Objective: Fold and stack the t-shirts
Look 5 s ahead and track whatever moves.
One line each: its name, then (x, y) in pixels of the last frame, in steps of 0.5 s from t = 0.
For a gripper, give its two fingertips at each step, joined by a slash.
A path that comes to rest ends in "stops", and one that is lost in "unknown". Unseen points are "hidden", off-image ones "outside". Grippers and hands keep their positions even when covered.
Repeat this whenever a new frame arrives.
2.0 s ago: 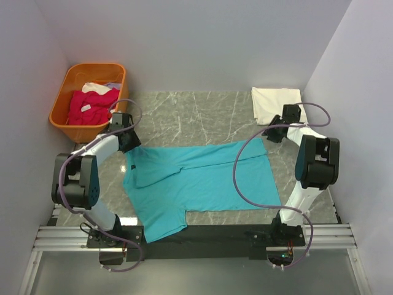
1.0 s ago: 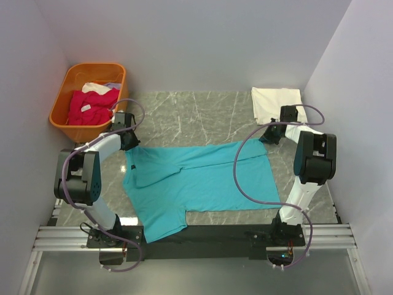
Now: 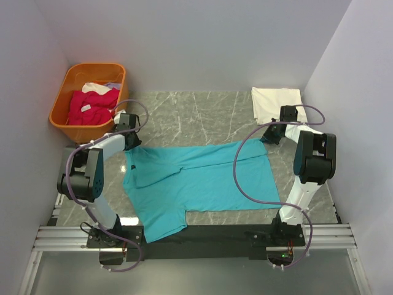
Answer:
turquoise t-shirt: (196, 182) (197, 181) (198, 180) (200, 179) (200, 175) stops
robot's left gripper: (131, 146)/(135, 144) (133, 149)/(138, 147) (136, 149)/(136, 149) (135, 146)/(135, 146) (134, 139)/(140, 138) (129, 137)/(148, 132) (111, 152)/(131, 144) (104, 155)/(123, 146) (104, 154)/(123, 145) (123, 153)/(141, 148) (149, 165)/(164, 163)
robot's right gripper: (262, 140)/(262, 140) (268, 141)/(268, 141) (269, 141)/(269, 141) (273, 139)/(273, 139) (273, 135)/(275, 136) (230, 132)/(237, 132) (177, 160)/(181, 155) (172, 168)/(174, 161) (174, 159)/(176, 153) (175, 139)/(179, 135) (185, 151)/(188, 151)

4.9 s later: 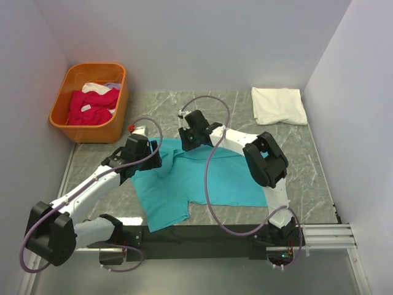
robot's left gripper: (146, 163)/(161, 161) (148, 167)/(162, 163) (147, 167)/(162, 164) (147, 168)/(162, 165) (147, 170)/(162, 166) (149, 172)/(163, 169) (152, 174)/(165, 171) (157, 176)/(164, 174) (162, 174)/(162, 174) (157, 169)/(157, 169) (148, 167)/(148, 167)
robot's right gripper: (183, 149)/(186, 148) (183, 152)/(187, 154) (178, 154)/(181, 157) (176, 155)/(179, 159) (174, 152)/(178, 155) (175, 152)/(176, 153) (175, 154)/(177, 156) (176, 156)/(176, 156) (175, 156)/(175, 156) (179, 159)/(179, 159) (180, 159)/(180, 159)

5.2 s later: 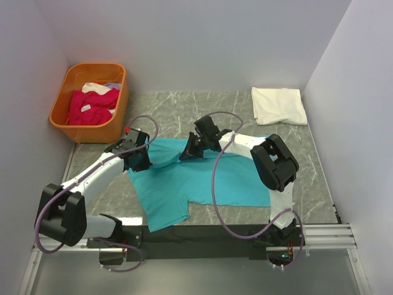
robot's left gripper: (148, 168)/(148, 168) (151, 174)/(151, 174) (152, 176)/(152, 176) (152, 176)/(153, 176) (152, 176)/(153, 176) (152, 176)/(153, 175) (153, 176)/(153, 176) (149, 180)/(154, 178) (136, 165)/(149, 158) (138, 151)/(145, 146) (140, 150)/(140, 150)
robot's right gripper: (180, 159)/(180, 159) (183, 162)/(185, 163) (184, 165)/(189, 167) (180, 167)/(185, 168) (183, 168)/(183, 168) (183, 167)/(183, 167) (186, 171)/(186, 171) (197, 154)/(204, 156) (262, 130)/(268, 135) (268, 138)/(273, 143) (268, 138)/(268, 138)

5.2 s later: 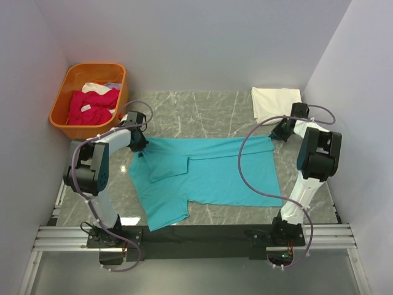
robot's left gripper: (142, 148)/(142, 148) (142, 138)/(155, 132) (131, 177)/(146, 169) (136, 187)/(146, 181) (142, 191)/(148, 188) (146, 188)/(146, 188) (146, 185)/(146, 185) (146, 185)/(146, 185) stops
robot's right gripper: (270, 137)/(270, 137) (273, 130)/(279, 135) (275, 157)/(282, 164) (275, 174)/(282, 181) (276, 176)/(283, 183) (275, 186)/(283, 193) (276, 192)/(281, 196) (278, 193)/(278, 193) (276, 191)/(282, 197) (275, 194)/(281, 201) (277, 195)/(277, 195)

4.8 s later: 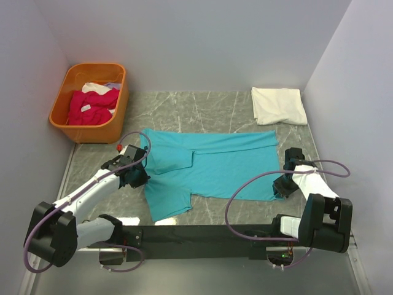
turquoise t-shirt: (205, 168) (205, 168) (204, 162) (203, 158) (202, 157) (201, 157) (201, 157) (201, 157) (201, 157) (203, 155) (206, 152)
robot's left gripper: (146, 181)/(146, 181) (144, 180)/(144, 180) (138, 174)/(138, 174) (139, 166)/(139, 166) (140, 168)/(140, 168) (132, 166)/(143, 160) (138, 185)/(154, 177) (146, 196)/(161, 189) (154, 195)/(159, 194) (158, 171)/(158, 171) (162, 138)/(162, 138)
robot's right gripper: (276, 195)/(277, 196) (280, 193)/(280, 193) (284, 178)/(284, 178) (279, 163)/(279, 163) (275, 156)/(275, 156) (267, 146)/(273, 150) (206, 159)/(213, 159) (186, 182)/(193, 181) (183, 184)/(189, 183) (180, 177)/(180, 177) (179, 150)/(179, 150)

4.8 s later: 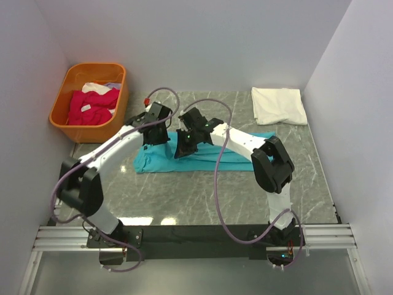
turquoise t-shirt: (206, 152) (206, 152) (206, 152) (206, 152) (206, 152) (206, 152) (207, 152) (207, 153) (208, 158) stops
robot's left gripper: (163, 142)/(163, 142) (160, 136)/(160, 136) (161, 141)/(161, 141) (143, 144)/(160, 137) (132, 177)/(146, 166) (133, 174)/(142, 164) (135, 169)/(136, 168) (135, 170)/(135, 170) (132, 174)/(132, 174) (122, 182)/(135, 170) (140, 171)/(152, 163)
robot's right gripper: (176, 158)/(176, 158) (183, 146)/(183, 146) (183, 142)/(186, 142) (203, 139)/(211, 140) (255, 154)/(264, 162) (270, 161)/(275, 171) (273, 163)/(277, 173) (276, 170)/(276, 170) (285, 173)/(285, 173) (281, 160)/(286, 168) (208, 137)/(215, 138)

